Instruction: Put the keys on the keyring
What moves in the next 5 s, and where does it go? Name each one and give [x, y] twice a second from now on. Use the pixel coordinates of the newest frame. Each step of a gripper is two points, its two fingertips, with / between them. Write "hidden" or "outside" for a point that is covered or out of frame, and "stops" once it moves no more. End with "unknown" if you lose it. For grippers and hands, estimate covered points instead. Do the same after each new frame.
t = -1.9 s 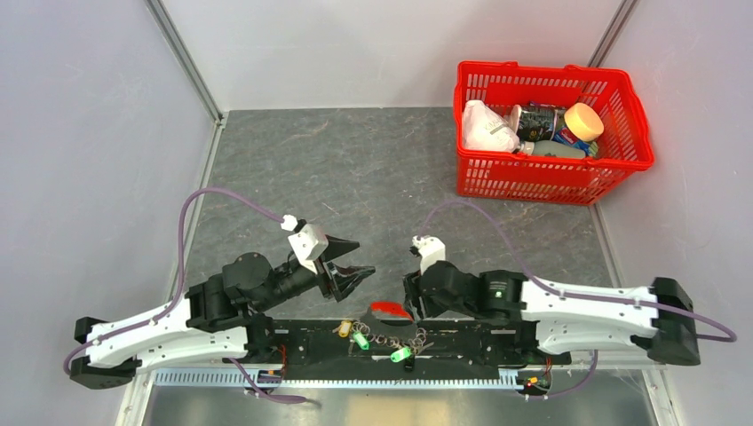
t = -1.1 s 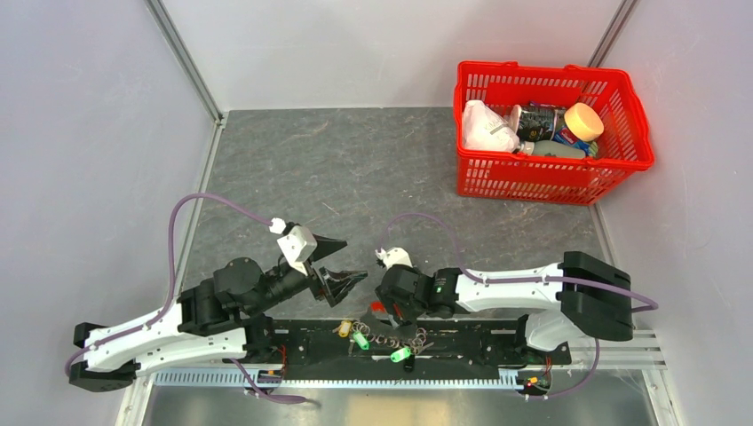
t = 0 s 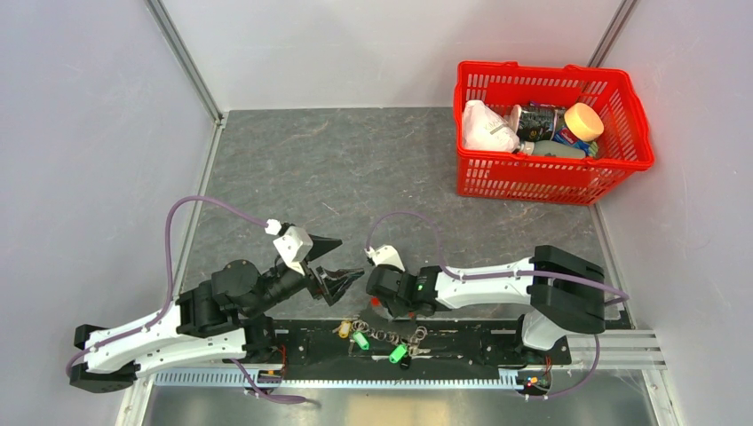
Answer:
red-handled keyring with tagged keys: [385, 327] [419, 289] [441, 263] [439, 266] [439, 266] [439, 266] [439, 266] [436, 264] stops
robot's right gripper: [390, 307]/[404, 298] [394, 296]/[394, 296] [407, 285]/[414, 281] [434, 266]/[453, 263] [448, 269]/[468, 272] [449, 272]/[469, 277] [452, 272]/[461, 275] [454, 273]/[454, 273] [447, 275]/[462, 279] [439, 272]/[455, 276] [437, 270]/[454, 273]

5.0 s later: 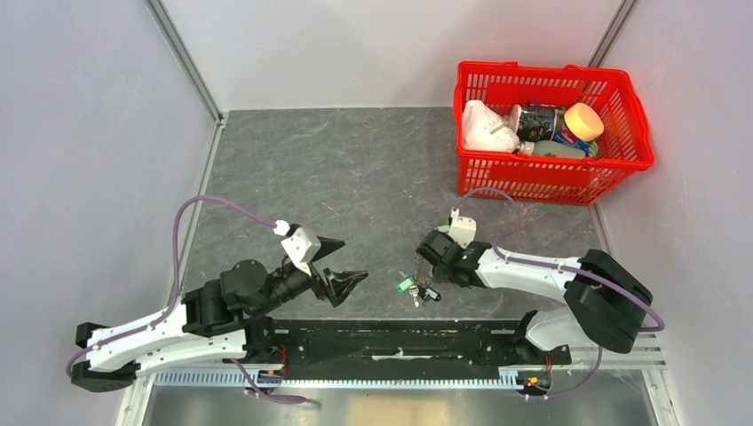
red-handled keyring with tagged keys: [433, 264] [424, 260] [424, 260] [420, 260] [418, 260] [418, 260] [412, 250] [407, 238] [400, 236] [389, 243] [381, 249]
robot's right gripper: [437, 270]/[454, 273] [407, 295]/[422, 294] [412, 287]/[430, 284] [406, 254]/[427, 253] [398, 248]/[417, 246] [407, 246]/[410, 246] [411, 237]/[411, 237] [415, 213]/[415, 213] [398, 221]/[398, 221] [384, 229]/[384, 229] [384, 220]/[397, 221]

